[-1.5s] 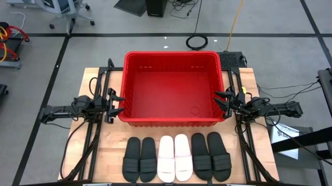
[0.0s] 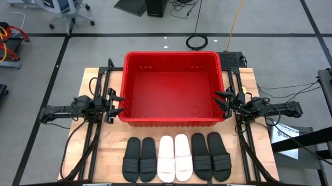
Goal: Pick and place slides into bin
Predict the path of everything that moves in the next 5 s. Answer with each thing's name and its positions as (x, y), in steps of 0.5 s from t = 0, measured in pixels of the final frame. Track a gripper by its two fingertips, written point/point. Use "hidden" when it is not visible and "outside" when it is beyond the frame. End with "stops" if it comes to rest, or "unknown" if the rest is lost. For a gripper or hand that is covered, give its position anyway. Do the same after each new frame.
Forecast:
robot's left gripper: (126, 100)/(125, 109) (126, 100)/(125, 109) (126, 100)/(125, 109) (126, 100)/(125, 109) (125, 98)/(124, 107) (124, 98)/(123, 106) (121, 91)/(121, 98) (116, 90)/(115, 98) (111, 87)/(109, 95) (101, 75)/(98, 86) (104, 53)/(101, 65)
robot's right gripper: (213, 99)/(214, 93) (213, 99)/(214, 93) (213, 99)/(214, 93) (213, 99)/(214, 93) (213, 98)/(214, 93) (215, 97)/(216, 92) (217, 96)/(217, 91) (231, 102)/(228, 96) (244, 101)/(241, 95) (265, 90)/(261, 82) (277, 74)/(273, 63)

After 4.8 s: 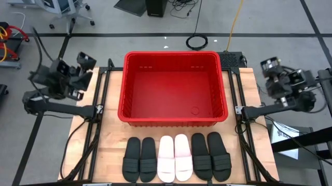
black slide sandal: (219, 157) (219, 157) (219, 157) (219, 157) (219, 157) (220, 157) (220, 157) (221, 158) (224, 160) (226, 161) (218, 162)
robot's left gripper: (99, 60)/(96, 72) (121, 57)/(118, 68) (141, 78)/(137, 88) (143, 81)/(138, 92) (144, 83)/(140, 94) (144, 83)/(140, 94) (144, 81)/(141, 92) stops
robot's right gripper: (277, 80)/(273, 71) (247, 80)/(242, 72) (222, 120)/(218, 114) (223, 149)/(221, 144) (225, 159)/(224, 154) (224, 160)/(223, 155) (225, 164)/(225, 160) (224, 164)/(224, 164) (228, 166)/(228, 166) (230, 166)/(230, 166) (227, 168)/(227, 168)

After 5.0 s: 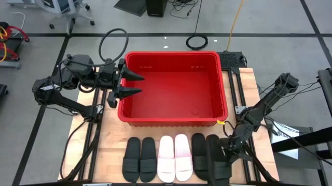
black slide sandal: (218, 162) (205, 144) (224, 76) (246, 38) (236, 30) (213, 41) (205, 56) (204, 76) (205, 91) (205, 98) (205, 99)
robot's left gripper: (144, 79)/(142, 90) (144, 76)/(143, 88) (144, 77)/(143, 89) (144, 72)/(143, 84) (143, 64)/(143, 77) (142, 57)/(144, 69) (142, 59)/(144, 71) stops
robot's right gripper: (227, 168)/(227, 168) (212, 153)/(212, 153) (222, 90)/(222, 90) (244, 51)/(244, 50) (230, 45)/(230, 45) (210, 55)/(210, 55) (206, 64)/(206, 64) (206, 83)/(206, 83) (209, 96)/(209, 96) (208, 102)/(208, 102) (208, 104)/(208, 104)

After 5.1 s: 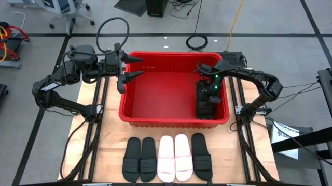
robot's right gripper: (207, 105)/(207, 105) (206, 106)/(206, 106) (208, 109)/(208, 109) (208, 109)/(208, 109) (208, 110)/(208, 108) (209, 110)/(210, 106) (208, 104)/(208, 100) (203, 92)/(204, 86) (201, 83)/(202, 77) (197, 89)/(196, 82) (198, 101)/(195, 92)

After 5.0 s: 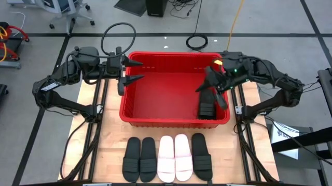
robot's left gripper: (143, 65)/(144, 76) (143, 86)/(141, 98) (141, 99)/(138, 111) (144, 100)/(142, 112) stops
robot's right gripper: (198, 101)/(195, 92) (200, 125)/(196, 117) (205, 146)/(201, 139) (205, 153)/(202, 147) (206, 155)/(202, 148) (203, 149)/(200, 142) (200, 152)/(196, 145) (203, 161)/(198, 154) (204, 160)/(201, 153) (204, 161)/(201, 154) (204, 165)/(201, 159)

